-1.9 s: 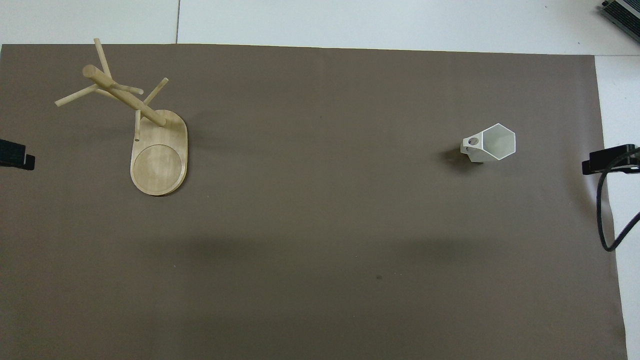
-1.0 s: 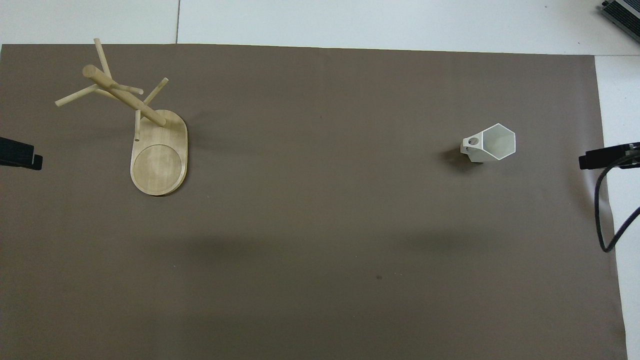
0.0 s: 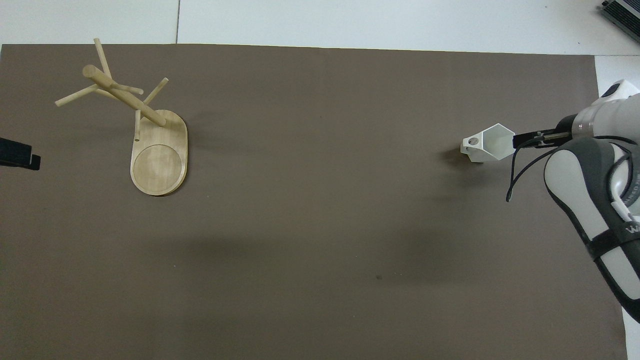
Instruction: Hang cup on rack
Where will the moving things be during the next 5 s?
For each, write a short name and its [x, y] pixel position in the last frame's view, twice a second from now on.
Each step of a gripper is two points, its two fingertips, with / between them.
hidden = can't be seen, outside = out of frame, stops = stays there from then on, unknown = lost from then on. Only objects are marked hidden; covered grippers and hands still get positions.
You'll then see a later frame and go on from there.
white hexagonal cup: [490, 143] [490, 143] [490, 143] [491, 144] [493, 144] [482, 148] [479, 140] [430, 138] [375, 132] [321, 115] [282, 120]
robot's left gripper: [31, 162]/outside [31, 162]/outside [31, 162]/outside [31, 162]/outside [33, 162]/outside [34, 162]/outside [34, 162]/outside [49, 166]/outside [76, 172]/[33, 156] [116, 180]/[88, 145] [162, 181]/[145, 135]
robot's right gripper: [553, 139]/[515, 142] [543, 143]/[506, 143] [532, 144]/[499, 143] [519, 144]/[505, 144] [510, 143]/[509, 143] [500, 148]/[499, 148] [501, 140]/[500, 139] [463, 137]/[461, 137] [394, 135]/[393, 135] [348, 120]/[347, 119] [310, 124]/[309, 123]

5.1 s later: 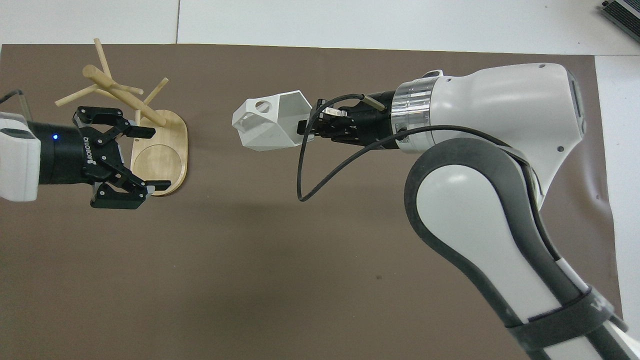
white hexagonal cup: [274, 122] [253, 134] [232, 139] [228, 142] [228, 142] [227, 143] [227, 143] [223, 139] [213, 131] [202, 118] [198, 116]
robot's left gripper: [165, 182]/[151, 133] [188, 180]/[181, 130] [223, 182]/[219, 134] [226, 180]/[221, 131] [227, 178]/[221, 129] [228, 170]/[224, 135] [228, 170]/[224, 135] [227, 169]/[222, 134] [215, 160]/[207, 126] [205, 145]/[190, 116] [206, 142]/[186, 117]
robot's right gripper: [302, 128]/[301, 128] [281, 141]/[280, 141] [262, 146]/[261, 146] [258, 149]/[257, 148] [258, 149]/[257, 148] [257, 149]/[256, 148] [258, 149]/[256, 148] [276, 151]/[244, 138] [294, 142]/[254, 126] [368, 105]/[329, 95] [467, 87]/[426, 85]

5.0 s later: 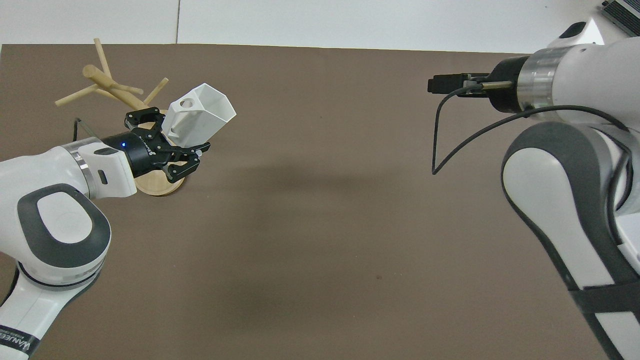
white hexagonal cup: [198, 116] [186, 111] [176, 108] [170, 109] [167, 108] [161, 102] [154, 98] [147, 98] stops
robot's left gripper: [206, 142]/[186, 117] [199, 136]/[176, 117] [191, 133]/[167, 118] [190, 134]/[165, 122] [187, 131]/[162, 122] [181, 123]/[156, 115] [178, 120]/[152, 113] [170, 118]/[144, 113] [169, 118]/[144, 116] stops
robot's right gripper: [473, 86]/[432, 85] [565, 83]/[523, 83] [619, 105]/[569, 109] [621, 142]/[572, 144] [624, 167]/[573, 163] [625, 171]/[575, 168] [627, 172]/[576, 167] [628, 172]/[577, 167] outside/[587, 161] stops

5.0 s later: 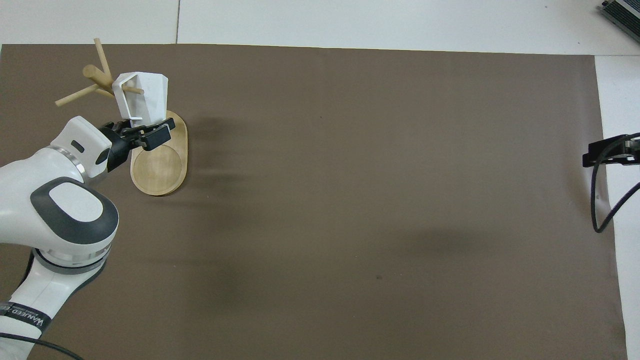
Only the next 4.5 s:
robot's left gripper: [169, 119]/[139, 117] [162, 117]/[128, 114] [154, 121]/[122, 115] [144, 132]/[117, 127] [118, 145]/[89, 140] [86, 151]/[42, 147] [78, 157]/[26, 152] [73, 162]/[18, 157] [66, 173]/[10, 169] [62, 172]/[4, 171]
robot's right gripper: outside/[588, 161] outside/[588, 161] outside/[587, 161] outside/[587, 161] outside/[587, 161] [639, 166]/[586, 161] [639, 166]/[585, 161] [639, 166]/[585, 161] [633, 164]/[579, 160] [626, 163]/[572, 160]

